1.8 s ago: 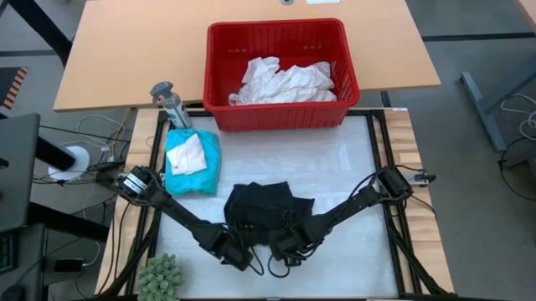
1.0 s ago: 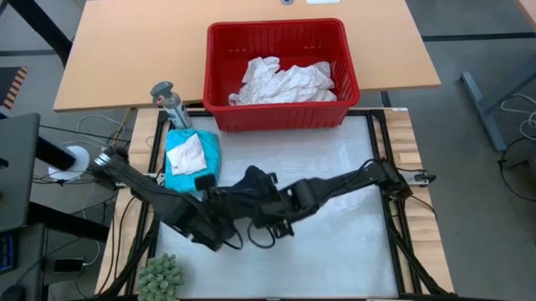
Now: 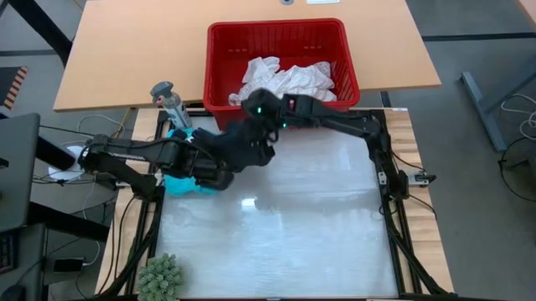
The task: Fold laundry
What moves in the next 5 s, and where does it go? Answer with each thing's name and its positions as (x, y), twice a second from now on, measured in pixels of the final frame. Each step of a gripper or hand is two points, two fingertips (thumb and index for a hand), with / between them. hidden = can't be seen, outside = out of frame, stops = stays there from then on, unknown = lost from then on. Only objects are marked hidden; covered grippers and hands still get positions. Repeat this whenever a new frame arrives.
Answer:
folded black shorts: (231, 149) (223, 136) (207, 124) (204, 130) (199, 137) (195, 143) (195, 155) (196, 165) (199, 172) (202, 177) (202, 178)
robot's left gripper: (206, 145)/(206, 145) (194, 122)/(194, 122) (168, 89)/(168, 89) (174, 109)/(175, 110) (171, 100)/(172, 101) (168, 120)/(168, 121) (171, 147)/(172, 148) (177, 174)/(177, 174) (189, 188)/(190, 191) (203, 207)/(208, 218) (200, 209)/(208, 211)
robot's right gripper: (240, 140)/(240, 137) (228, 128)/(227, 126) (208, 109)/(208, 106) (213, 112)/(212, 110) (208, 112)/(208, 110) (205, 137)/(205, 134) (201, 166)/(200, 163) (208, 196)/(203, 188) (221, 182)/(216, 171) (230, 184)/(226, 173) (235, 164)/(236, 154)

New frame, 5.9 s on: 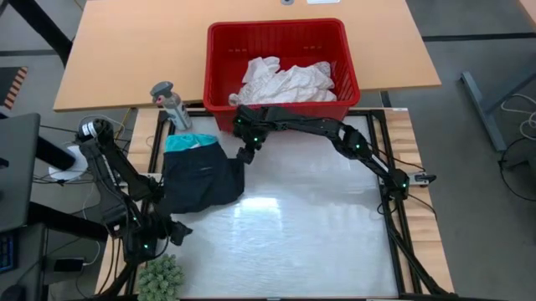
folded black shorts: (201, 179) (201, 179) (201, 179) (201, 179) (201, 179) (201, 179) (201, 179) (200, 179) (200, 177) (201, 171) (200, 163)
robot's left gripper: (187, 227)/(193, 230) (169, 215)/(178, 218) (172, 206)/(182, 206) (178, 207)/(187, 206) (199, 221)/(201, 231) (207, 217)/(204, 232) (204, 196)/(203, 217) (198, 195)/(199, 214) (199, 203)/(199, 204) (199, 191)/(199, 191) (194, 155)/(194, 155)
robot's right gripper: (240, 161)/(244, 154) (238, 161)/(242, 154) (238, 168)/(242, 160) (239, 169)/(242, 161) (240, 172)/(241, 163) (240, 172)/(241, 163) (240, 175)/(241, 166) (241, 177)/(242, 168) (246, 181)/(248, 173) (251, 172)/(253, 164) (259, 172)/(260, 164)

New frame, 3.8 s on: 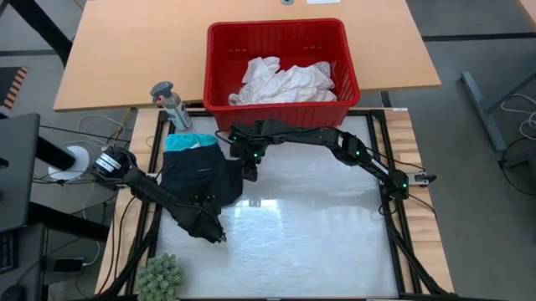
folded black shorts: (199, 179) (200, 174) (202, 168) (195, 149) (190, 138) (191, 146) (192, 154) (196, 167) stops
folded turquoise garment: (191, 167) (193, 168) (195, 168) (195, 168) (195, 168) (195, 169) (195, 169) (195, 182) stops
robot's left gripper: (198, 198)/(200, 206) (204, 200)/(204, 200) (197, 169)/(197, 169) (180, 128)/(180, 128) (172, 95)/(172, 95) (180, 102)/(180, 102) (194, 170)/(194, 170) (195, 189)/(196, 190) (199, 169)/(199, 169) (197, 162)/(197, 162) (198, 168)/(198, 168)
robot's right gripper: (243, 179)/(244, 170) (250, 176)/(251, 169) (254, 170)/(255, 162) (260, 171)/(262, 164) (261, 172)/(262, 164) (263, 177)/(265, 169) (265, 187)/(266, 178) (262, 181)/(262, 173) (260, 173)/(261, 165) (225, 174)/(223, 168) (211, 169)/(211, 168)

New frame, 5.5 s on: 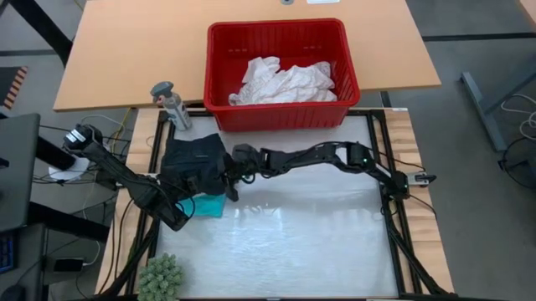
hand on the left: outside outside outside outside outside outside (268, 276)/(252, 240) (273, 262)/(260, 232) (270, 260)/(259, 234) (266, 255)/(258, 237) (268, 253)/(257, 232)
robot's left gripper: (201, 173)/(201, 173) (200, 174)/(200, 174) (197, 173)/(197, 173) (188, 143)/(188, 143) (196, 105)/(202, 113) (255, 55)/(262, 63) (281, 42)/(286, 49) (286, 71)/(290, 77) (279, 80)/(283, 86) (275, 88)/(277, 92) (279, 57)/(279, 58)
robot's right gripper: (207, 183)/(207, 183) (218, 194)/(217, 194) (217, 191)/(217, 190) (232, 150)/(231, 149) (270, 109)/(272, 100) (301, 96)/(304, 83) (317, 84)/(322, 71) (319, 84)/(325, 72) (319, 84)/(325, 72) (318, 84)/(324, 72) (329, 74)/(337, 63)

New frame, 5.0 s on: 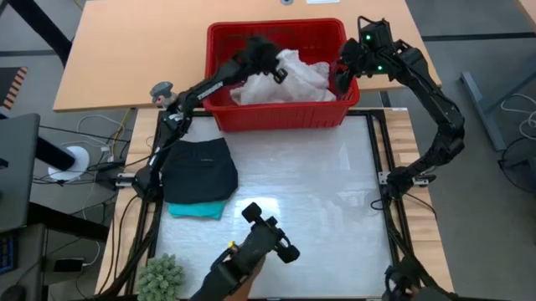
white patterned shirt: (285, 81) (273, 112) (261, 143) (250, 174) (262, 186) (263, 201) (257, 210) (260, 201) (261, 193) (268, 184) (277, 176)
robot's left gripper: (279, 57)/(279, 58) (283, 17)/(283, 17) (250, 100)/(250, 100) (259, 157)/(259, 157) (272, 169)/(272, 169) (257, 179)/(257, 179) (256, 170)/(256, 170) (257, 167)/(257, 167) (261, 159)/(261, 159) (253, 144)/(254, 148) (263, 163)/(267, 169)
robot's right gripper: (329, 74)/(337, 63) (341, 60)/(351, 51) (340, 62)/(350, 54) (327, 149)/(326, 142) (315, 168)/(309, 152) (293, 163)/(288, 147) (283, 172)/(277, 155) (280, 172)/(275, 153) (277, 165)/(276, 165) (288, 122)/(288, 121) (297, 112)/(297, 112)

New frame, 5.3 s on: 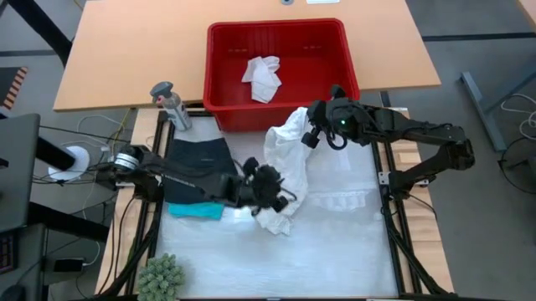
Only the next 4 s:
white patterned shirt: (283, 171) (284, 168) (285, 166) (284, 166) (284, 166) (283, 165) (282, 160) (279, 162) (265, 188)
robot's left gripper: (281, 173)/(284, 177) (300, 181)/(304, 189) (294, 170)/(302, 181) (300, 172)/(306, 182) (291, 168)/(296, 174) (269, 153)/(269, 153) (240, 128)/(240, 128) (235, 129)/(235, 129) (198, 141)/(198, 141)
robot's right gripper: (302, 108)/(303, 107) (307, 102)/(307, 101) (306, 102)/(307, 101) (306, 102)/(306, 101) (306, 105)/(306, 104) (312, 109)/(312, 109) (329, 99)/(329, 98) (345, 113)/(345, 113) (346, 172)/(346, 171)

